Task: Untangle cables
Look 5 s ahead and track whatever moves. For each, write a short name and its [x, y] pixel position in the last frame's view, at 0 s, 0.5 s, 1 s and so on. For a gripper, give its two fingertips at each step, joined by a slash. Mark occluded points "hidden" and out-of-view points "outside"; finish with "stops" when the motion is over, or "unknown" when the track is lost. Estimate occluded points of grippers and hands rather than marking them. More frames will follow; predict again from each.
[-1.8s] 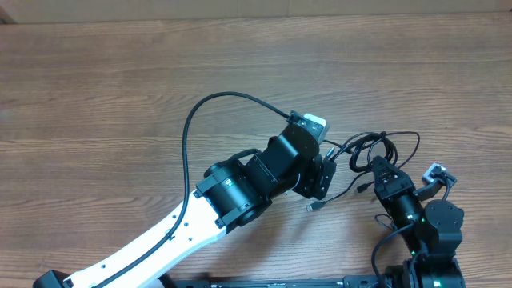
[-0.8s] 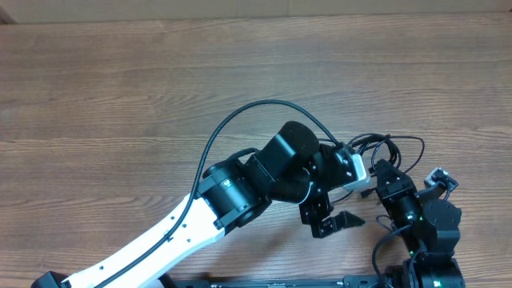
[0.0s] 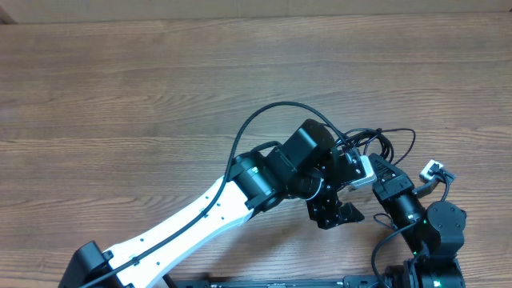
tangled black cable bundle: [366, 151] [363, 150] [363, 149] [364, 150] [364, 150] [362, 152] [361, 154] [359, 156] [357, 160] [353, 162] [362, 162]
robot's left gripper: [351, 185]/[362, 219] [333, 162]/[354, 195] [341, 151]/[364, 174] [352, 161]/[353, 162] [352, 163]/[352, 163] [354, 174]/[354, 174] [355, 186]/[356, 186] [348, 182]/[348, 183] [343, 179]/[343, 180] [336, 172]/[336, 172] [304, 145]/[304, 145]
robot's right gripper: [371, 158]/[371, 158] [369, 159]/[369, 159] [369, 159]/[369, 159] [370, 159]/[370, 159] [370, 159]/[370, 159] [369, 159]/[369, 159] [368, 159]/[368, 159] [367, 157]/[367, 157] [372, 164]/[372, 164] [378, 168]/[378, 168] [401, 181]/[401, 181]

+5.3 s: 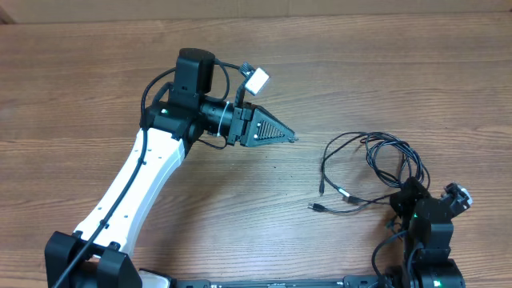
tangled black cable bundle: [379, 166] [373, 158] [362, 157] [358, 155] [355, 155] [354, 154] stops
robot's left gripper: [292, 136]/[292, 136] [307, 150]/[309, 151] [322, 167]/[338, 178] [300, 152]/[339, 159] [308, 160]/[330, 152] [318, 167]/[330, 156] [315, 169]/[329, 149] [320, 167]/[343, 132] [317, 158]/[335, 132] [318, 157]/[334, 134] [324, 150]/[328, 143]
robot's right gripper: [410, 182]/[410, 183] [399, 167]/[399, 167] [386, 160]/[386, 160] [379, 156]/[379, 156] [375, 155]/[375, 155] [374, 155]/[374, 155] [372, 154]/[372, 154] [372, 154]/[372, 154] [372, 154]/[372, 154] [368, 156]/[368, 156] [368, 156]/[368, 156]

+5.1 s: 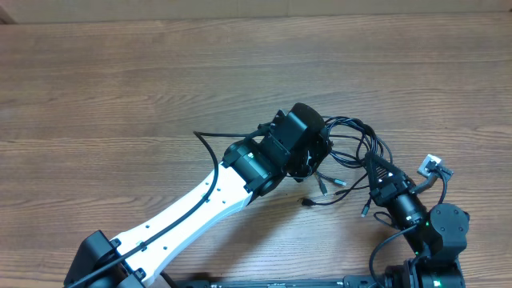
tangled black cable bundle: [350, 154] [350, 154] [350, 154] [350, 154] [350, 154] [349, 154] [346, 155] [342, 156] [339, 157] stops
robot's left gripper: [324, 149]/[328, 143] [325, 147]/[326, 147] [325, 147]/[325, 147] [327, 149]/[327, 148] [328, 150]/[329, 150] [328, 150]/[328, 149] [326, 149]/[326, 149] [322, 148]/[322, 148] [317, 146]/[318, 145] [309, 138]/[309, 138] [258, 123]/[258, 123]
robot's right gripper: [367, 155]/[367, 155] [367, 155]/[367, 155] [367, 155]/[367, 155] [367, 155]/[367, 155] [368, 155]/[368, 155] [368, 155]/[368, 155] [367, 156]/[367, 156] [369, 158]/[369, 158] [373, 161]/[373, 161] [375, 162]/[375, 162] [378, 162]/[378, 162]

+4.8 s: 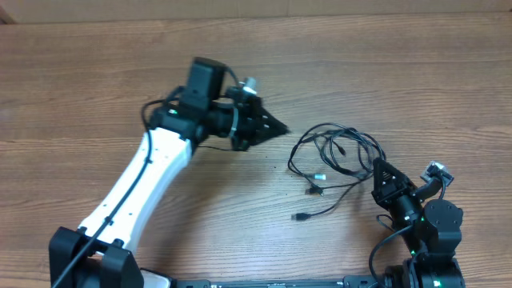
robot's left gripper: [285, 129]/[285, 129] [247, 126]/[247, 126] [278, 141]/[278, 141] [304, 149]/[306, 148] [311, 163]/[322, 154] [316, 173]/[330, 157] [329, 166]/[335, 159] [337, 165]/[337, 164] [327, 155]/[327, 155] [326, 149]/[327, 149] [323, 142]/[323, 142]

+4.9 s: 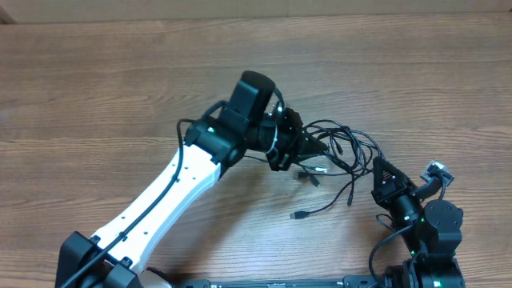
tangled black cable bundle: [338, 157] [343, 138] [341, 147] [337, 148] [332, 147] [329, 150] [343, 161] [344, 164] [345, 167] [342, 170] [339, 173]
robot's left gripper: [324, 148]/[324, 147] [329, 124]/[329, 124] [319, 135]/[319, 135] [321, 136]/[322, 136] [319, 134]/[319, 134] [315, 138]/[315, 138] [338, 153]/[338, 153] [341, 158]/[341, 158] [347, 165]/[347, 165] [338, 163]/[356, 166] [321, 161]/[356, 166]
robot's right gripper: [377, 161]/[377, 161] [377, 160]/[377, 160] [377, 161]/[377, 161] [376, 158]/[383, 164] [370, 152]/[390, 167] [332, 179]/[361, 159] [327, 190]/[348, 167] [336, 181]/[343, 173] [339, 177]/[341, 176] stops

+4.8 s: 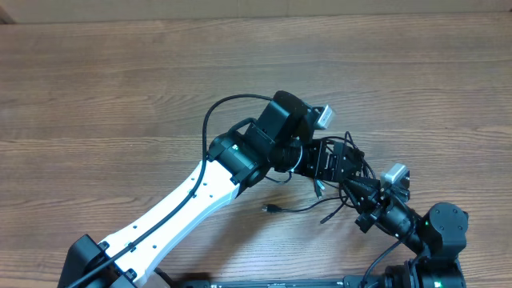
tangled black cable bundle: [340, 171] [337, 175] [337, 176] [339, 176] [340, 176] [340, 176] [341, 176] [340, 175] [334, 176] [328, 178] [328, 178]
robot's left gripper: [324, 162]/[358, 167] [321, 160]/[355, 164] [321, 159]/[353, 163] [318, 158]/[351, 162] [314, 156]/[350, 160] [312, 154]/[349, 157] [311, 152]/[348, 156] [311, 152]/[348, 156] [310, 153]/[347, 157] [309, 154]/[346, 157] [299, 144]/[338, 147]
robot's right gripper: [340, 176]/[340, 176] [341, 175]/[341, 175] [341, 175]/[341, 174] [347, 175]/[363, 167] [352, 176]/[372, 170] [350, 181]/[364, 176] [349, 184]/[360, 180] [352, 182]/[352, 182] [342, 175]/[342, 175] [336, 179]/[336, 179] [336, 180]/[336, 179]

